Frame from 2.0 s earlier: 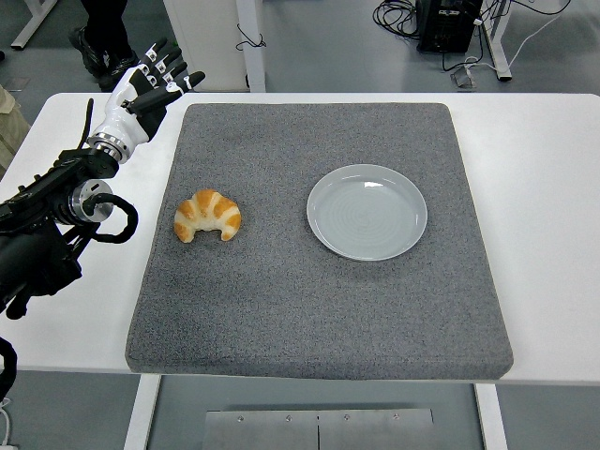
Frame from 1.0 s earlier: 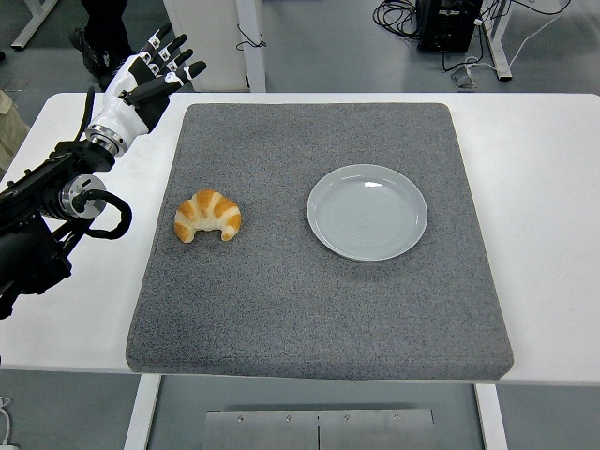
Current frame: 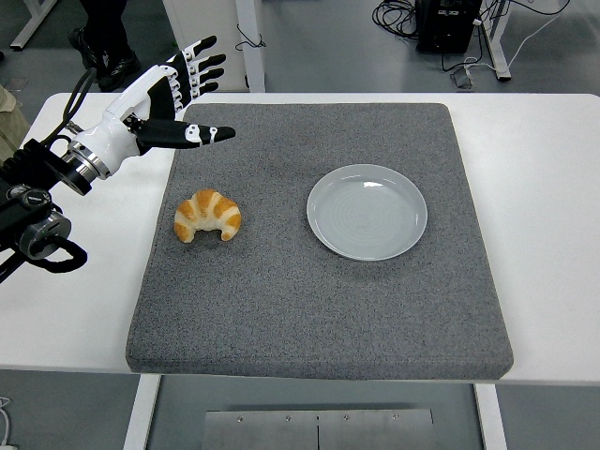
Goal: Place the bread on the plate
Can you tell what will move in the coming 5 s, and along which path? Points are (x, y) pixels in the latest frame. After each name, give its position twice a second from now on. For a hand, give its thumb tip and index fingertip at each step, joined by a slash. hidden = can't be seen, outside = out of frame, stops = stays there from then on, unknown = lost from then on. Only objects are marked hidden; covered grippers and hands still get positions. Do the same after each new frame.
croissant: (207, 214) (207, 214) (207, 214) (207, 214) (207, 213) (209, 206) (212, 181) (214, 123) (238, 69) (315, 75) (364, 103)
white and black robot hand: (233, 132)/(215, 38) (218, 205)/(225, 106) (202, 243)/(221, 155) (200, 238)/(213, 157) (211, 236)/(224, 156) (213, 227)/(223, 152) (217, 200)/(231, 156) (220, 143)/(237, 105) (243, 91)/(265, 49) (314, 97)/(345, 57) (362, 125)/(394, 90)

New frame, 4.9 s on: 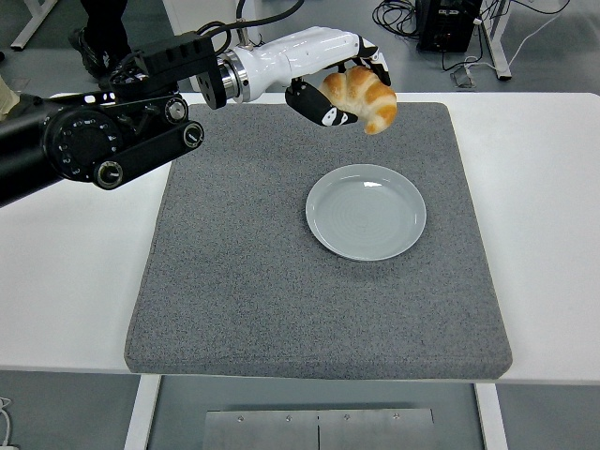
croissant: (358, 98) (392, 132) (391, 155) (374, 170) (364, 185) (350, 202) (344, 205) stops
white and black robot hand: (356, 119)/(388, 83) (389, 151)/(423, 120) (389, 173)/(422, 145) (373, 187)/(404, 161) (363, 200)/(392, 175) (348, 216)/(377, 192) (342, 219)/(370, 196) (341, 219)/(369, 196) (343, 220)/(388, 165) (390, 204)/(446, 125) (416, 128)/(453, 24)

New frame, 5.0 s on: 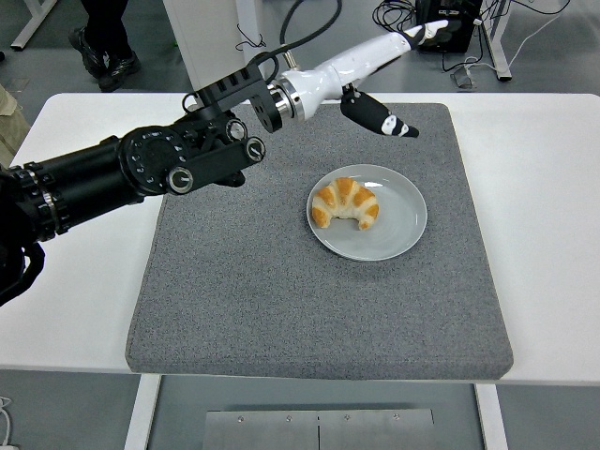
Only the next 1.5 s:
white and black robot hand: (418, 133)/(457, 24) (365, 23)/(374, 3) (293, 5)/(268, 0) (233, 33)/(190, 0)

